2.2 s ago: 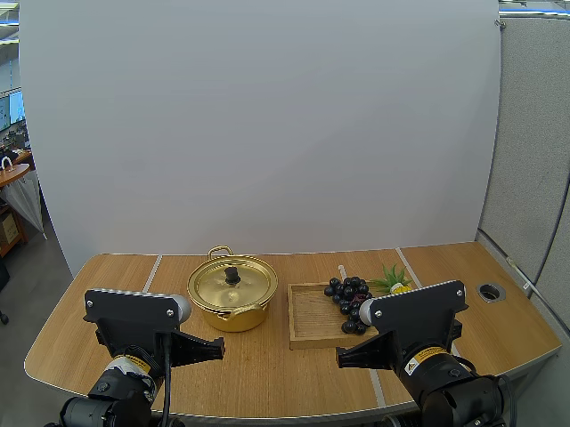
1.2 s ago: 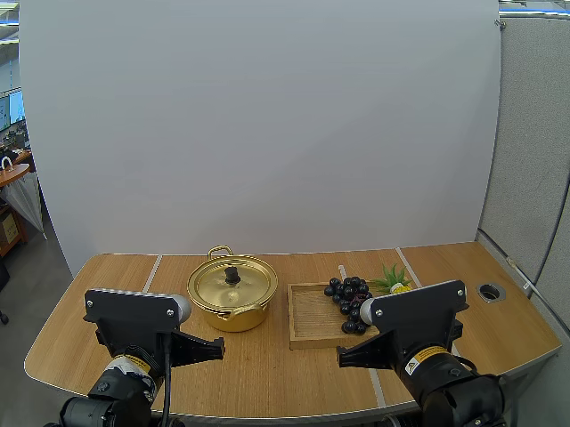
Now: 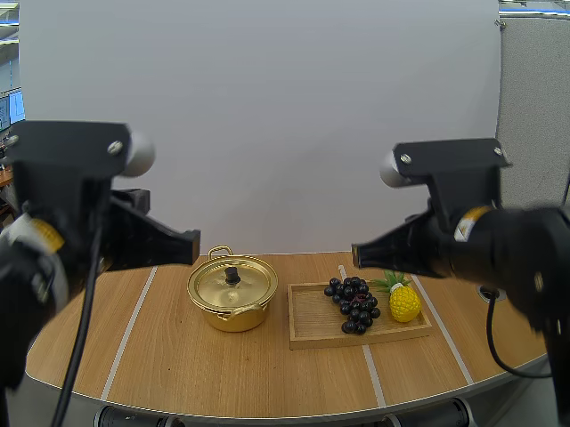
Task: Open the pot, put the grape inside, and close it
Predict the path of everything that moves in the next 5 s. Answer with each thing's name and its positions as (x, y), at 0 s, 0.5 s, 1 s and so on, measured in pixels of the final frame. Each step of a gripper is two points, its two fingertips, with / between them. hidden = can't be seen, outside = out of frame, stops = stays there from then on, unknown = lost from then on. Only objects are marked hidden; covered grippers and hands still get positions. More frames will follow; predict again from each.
gold pot lid with black knob: (232, 283) (232, 283) (232, 283) (232, 283) (232, 283) (232, 283) (232, 283) (232, 283) (229, 234) (221, 153) (197, 68)
robot's left gripper: (147, 201)/(147, 201) (176, 202)/(176, 202) (165, 209)/(201, 211) (191, 200)/(231, 222) (211, 216)/(241, 232) (223, 247)/(249, 264) (221, 261)/(246, 277) (224, 266)/(244, 278) (229, 261)/(239, 266) (214, 112)/(227, 119) outside
robot's right gripper: (401, 241)/(401, 241) (384, 251)/(384, 251) (367, 254)/(396, 251) (346, 252)/(395, 250) (345, 253)/(394, 251) (346, 257)/(394, 255) stops

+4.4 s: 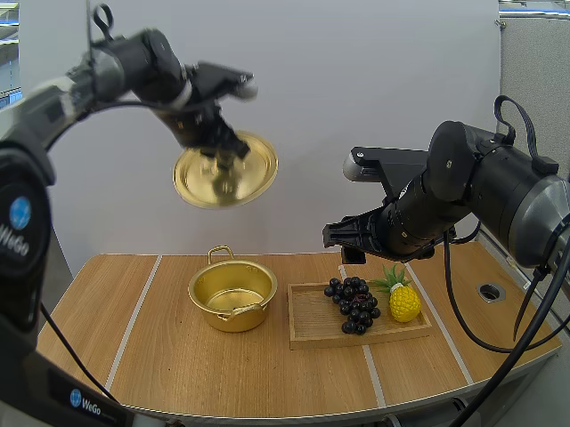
gold pot lid with black knob: (225, 170) (202, 85) (178, 0) stops
bunch of dark grapes: (353, 303) (353, 303) (353, 303) (353, 303) (353, 303) (355, 303) (357, 303) (359, 303) (349, 274) (323, 248) (262, 257)
robot's left gripper: (219, 142)/(231, 149) outside/(205, 7) outside stops
robot's right gripper: (344, 257)/(392, 255) (343, 257)/(392, 255) (339, 254)/(386, 253) (337, 264)/(380, 262) (335, 284)/(374, 282) (335, 300)/(372, 297) (336, 313)/(371, 309) (340, 309)/(367, 305) (347, 265)/(372, 262) (297, 225)/(322, 219) (221, 243)/(243, 236)

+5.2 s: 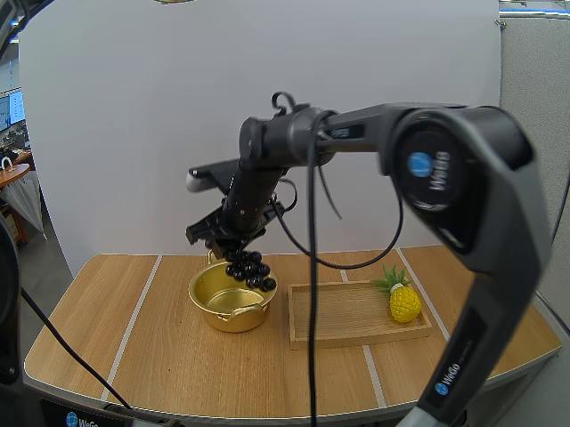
gold pot lid with black knob: (176, 0) (176, 0) (176, 0) (176, 0) (176, 0) (176, 0) (176, 0) (176, 0) (176, 0) (176, 0) (193, 17)
bunch of dark grapes: (247, 266) (239, 286) (234, 294) (231, 292) stops
robot's right gripper: (215, 257)/(236, 250) (216, 284)/(235, 277) (220, 296)/(238, 289) (214, 299)/(246, 285) (207, 256)/(241, 244) (220, 237)/(260, 224) (254, 259)/(299, 240) (286, 288)/(332, 268) (312, 276)/(312, 276) stops

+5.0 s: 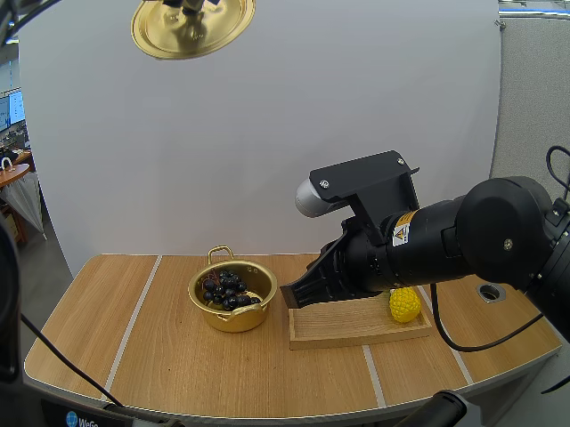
gold pot lid with black knob: (193, 17) (222, 130) (227, 241) (234, 275) (233, 280) stops
robot's left gripper: outside (216, 124)/(229, 130) (225, 229)/(235, 235) (232, 262)/(241, 267) (230, 271)/(239, 277) (230, 271)/(239, 277) (214, 192)/(242, 214) (171, 99)/(217, 139) (121, 67)/(191, 114) (134, 130)/(200, 178) (164, 197)/(193, 217)
robot's right gripper: (314, 273)/(314, 273) (315, 273)/(315, 273) (315, 273)/(315, 273) (315, 273)/(315, 273) (315, 273)/(315, 273) (315, 273)/(315, 273) (319, 272)/(319, 272) (330, 265)/(330, 265) (347, 267)/(347, 267) (356, 264)/(356, 264) (366, 262)/(366, 262)

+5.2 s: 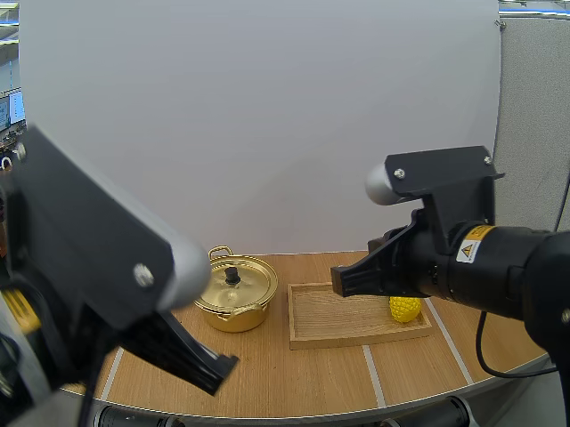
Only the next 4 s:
robot's left gripper: (182, 238)/(183, 239) (163, 206)/(163, 206) (173, 272)/(173, 272) (167, 270)/(167, 270) (163, 310)/(163, 310) (160, 314)/(160, 314) stops
robot's right gripper: (370, 258)/(371, 257) (383, 213)/(383, 213) (381, 273)/(381, 273) (385, 290)/(385, 290) (384, 301)/(384, 301) (380, 318)/(381, 318) (381, 325)/(381, 325) stops

